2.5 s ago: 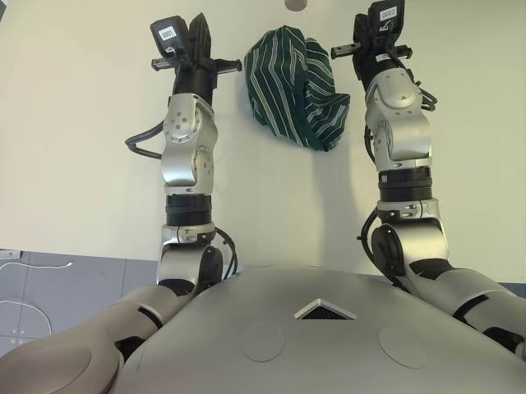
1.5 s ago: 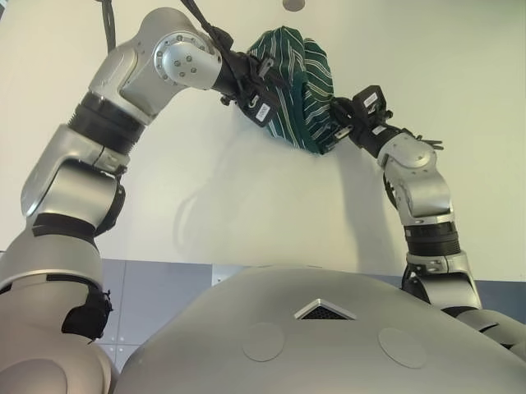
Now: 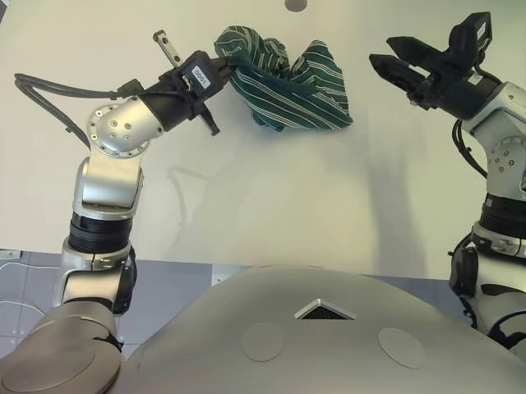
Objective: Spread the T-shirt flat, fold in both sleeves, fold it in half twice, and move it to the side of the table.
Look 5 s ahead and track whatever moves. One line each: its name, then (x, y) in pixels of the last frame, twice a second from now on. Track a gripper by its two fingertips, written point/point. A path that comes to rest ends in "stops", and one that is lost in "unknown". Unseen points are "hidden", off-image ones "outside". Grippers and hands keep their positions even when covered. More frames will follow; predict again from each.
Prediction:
green striped T-shirt: (285, 84) (285, 82) (285, 81) (284, 80) (285, 36) (282, 35) (274, 97) (269, 134) (275, 141) (289, 147) (302, 135)
left gripper: (234, 60)/(236, 65) (233, 53)/(234, 58) (231, 46)/(233, 51) (229, 39)/(232, 44) outside outside outside (212, 174)/(212, 189) (197, 142)/(198, 147) (204, 151)/(205, 155) (226, 146)/(227, 150)
right gripper: (369, 56)/(386, 39) (355, 71)/(367, 59) (341, 87)/(348, 78) (326, 103)/(329, 98) outside outside outside (353, 152)/(355, 140) (314, 116)/(315, 111) (342, 109)/(343, 104) (378, 92)/(381, 87)

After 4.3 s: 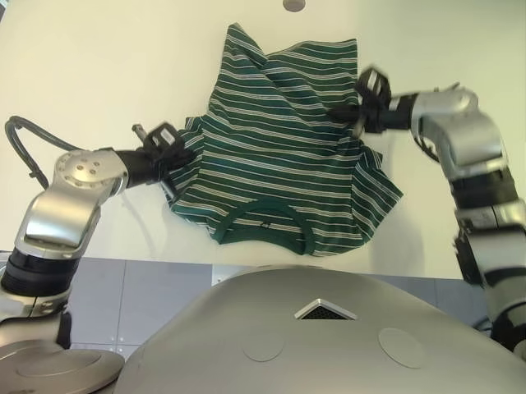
green striped T-shirt: (284, 152) (297, 140) (310, 128) (316, 122) (314, 122) (310, 120) (308, 119) (309, 118) (309, 110) (308, 92) (310, 83)
left gripper: (195, 153)/(196, 157) (217, 148)/(218, 152) (240, 143)/(240, 147) (247, 127)/(250, 130) (230, 100)/(238, 102) (215, 103)/(224, 110) (219, 112)/(233, 137) (232, 137)/(238, 149) (244, 124)/(244, 129) (254, 54)/(255, 60) (250, 21)/(252, 27)
right gripper: (327, 116)/(328, 111) (363, 99)/(366, 94) (399, 82)/(403, 77) (418, 106)/(421, 102) (403, 171)/(404, 167) (371, 147)/(373, 138) (360, 145)/(367, 125) (360, 176)/(362, 166) (360, 166)/(360, 161) (360, 94)/(361, 89) (376, 75)/(377, 70)

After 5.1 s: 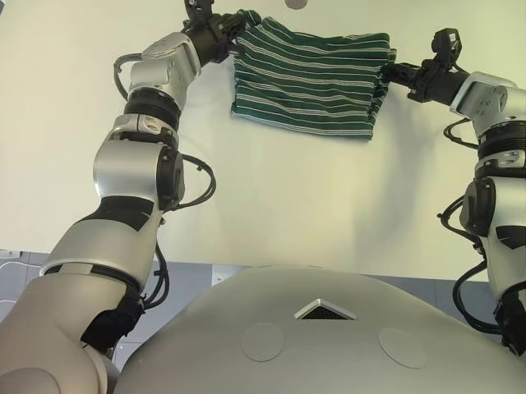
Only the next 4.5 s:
green striped T-shirt: (310, 82) (305, 83) (284, 89) (284, 92) (281, 98) (289, 82) (292, 76) (332, 78) (397, 82) (462, 85)
left gripper: (248, 16)/(251, 22) (277, 93)/(279, 99) (218, 30)/(222, 42) (233, 134)/(233, 152) (245, 155)/(245, 160) (261, 48)/(262, 55) (215, 8)/(221, 10) (182, 9)/(190, 8) (185, 8)/(192, 6) (189, 7)/(193, 5)
right gripper: (380, 74)/(381, 69) (356, 71)/(358, 63) (320, 119)/(322, 102) (338, 157)/(339, 131) (332, 153)/(332, 148) (334, 103)/(335, 97) (320, 61)/(321, 54) (336, 40)/(337, 33) (379, 31)/(382, 26) (422, 21)/(426, 19)

